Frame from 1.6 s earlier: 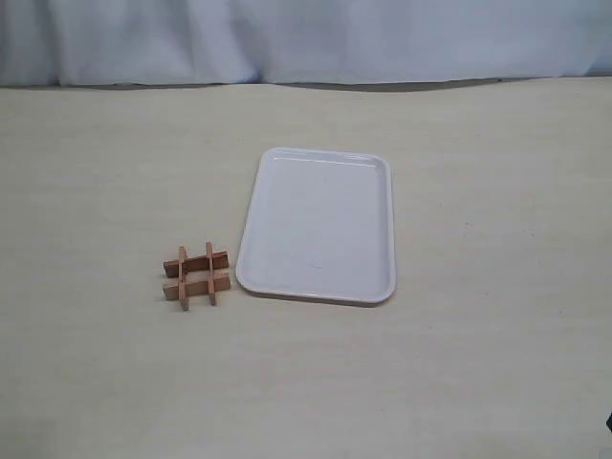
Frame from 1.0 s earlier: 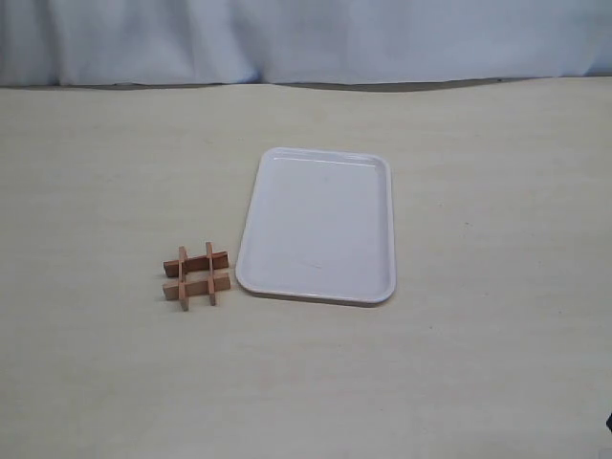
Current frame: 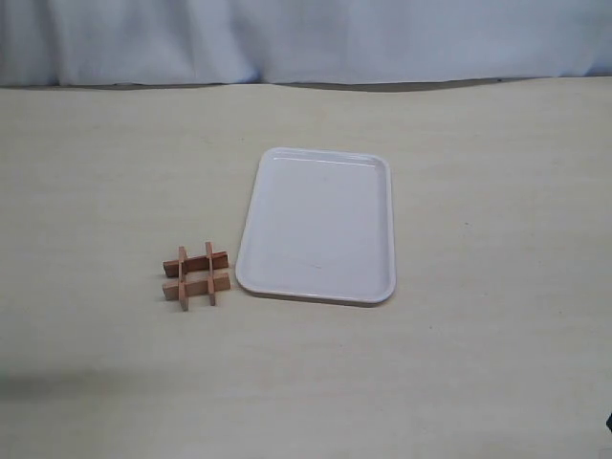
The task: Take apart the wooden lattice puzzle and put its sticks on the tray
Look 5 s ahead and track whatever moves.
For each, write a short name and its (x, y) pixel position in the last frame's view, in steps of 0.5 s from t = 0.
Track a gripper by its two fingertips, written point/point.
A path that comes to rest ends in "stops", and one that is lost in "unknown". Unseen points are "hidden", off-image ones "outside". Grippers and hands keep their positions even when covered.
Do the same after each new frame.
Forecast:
notched wooden stick: (183, 278) hidden hidden (183, 278) hidden hidden hidden (221, 164) hidden hidden hidden
robot's left gripper: outside (65, 281)/(65, 281) (166, 302)/(166, 302) (161, 286)/(184, 293) (159, 299)/(196, 308) (163, 308)/(199, 316) (176, 306)/(181, 307) (174, 270)/(179, 271) (258, 197)/(263, 198) (283, 219)/(287, 220) (280, 223)/(287, 225)

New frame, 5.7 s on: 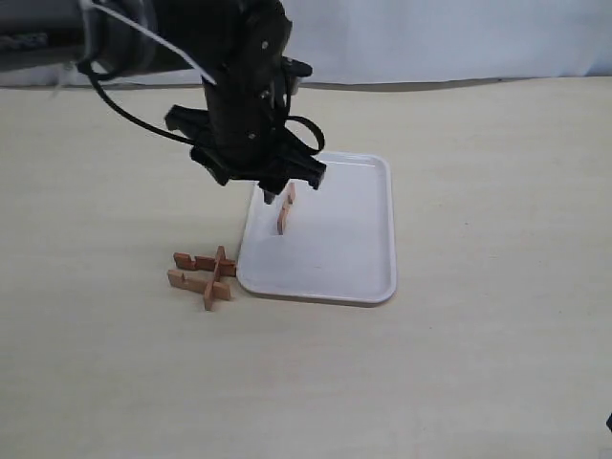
notched wooden stick: (286, 208) (286, 208) (286, 208) (291, 213) (298, 218) (303, 222) stops
notched wooden stick: (214, 277) (214, 277) (214, 277) (215, 266) (216, 251) (228, 238) (283, 233) (338, 228) (348, 228) stops
white rectangular tray: (320, 226) (320, 226) (320, 226) (328, 227) (337, 230) (344, 231) stops
robot's left gripper: (229, 182)/(274, 201) (142, 262)/(189, 287) (183, 303)/(223, 317) (200, 301)/(227, 310) (209, 302)/(214, 303) (206, 239)/(211, 240) (318, 198)/(322, 199) (344, 223)/(356, 228) (281, 181)/(319, 209) (166, 201)/(197, 239) (177, 257)/(193, 300)

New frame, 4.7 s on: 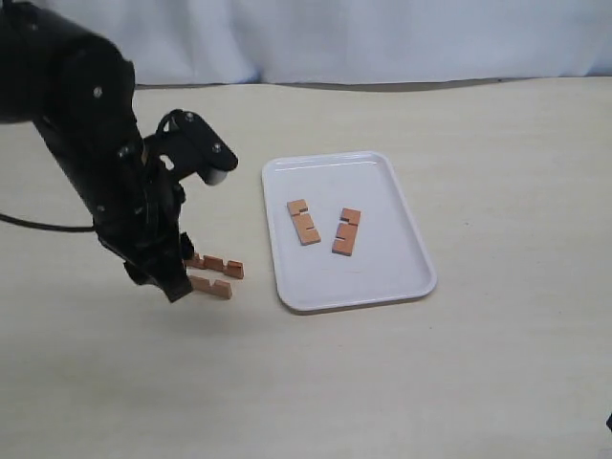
robot's left gripper: (155, 248)/(177, 288) (180, 262)/(197, 304) (192, 268)/(207, 308) (192, 254)/(208, 293) (185, 254)/(202, 293) (201, 263)/(209, 305) (207, 267)/(213, 308) (212, 288)/(213, 299) (203, 286)/(203, 286) (171, 274)/(171, 274) (168, 255)/(178, 287)

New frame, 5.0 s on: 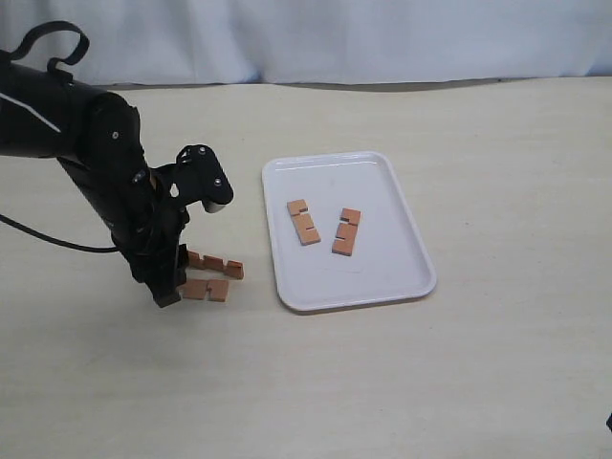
notched wooden stick: (196, 288) (196, 288) (196, 288) (191, 282) (252, 254) (359, 213) (362, 228) (369, 266) stops
notched wooden stick: (213, 265) (213, 265) (213, 265) (221, 253) (226, 247) stops
robot's left gripper: (168, 255)/(178, 287) (169, 261)/(179, 294) (173, 270)/(185, 309) (170, 285)/(176, 307) (203, 216)/(217, 235) (337, 222)/(356, 238) (336, 225)/(369, 246) (242, 162)/(283, 197) (193, 227)/(216, 268) (211, 221)/(238, 259) (207, 235)/(229, 275)

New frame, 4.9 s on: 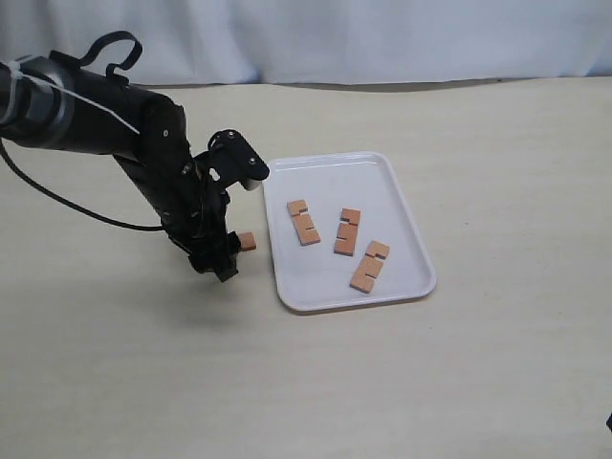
notched wooden stick: (226, 247) (226, 247) (226, 247) (226, 247) (225, 247) (234, 231) (290, 163) (340, 179) (361, 187) stops
robot's left gripper: (207, 232)/(230, 271) (209, 239)/(232, 278) (209, 235)/(234, 266) (215, 233)/(241, 261) (218, 235)/(242, 262) (222, 233)/(234, 247) (320, 157)/(338, 168) (357, 153)/(380, 163) (354, 140)/(395, 159) (257, 158)/(257, 158) outside

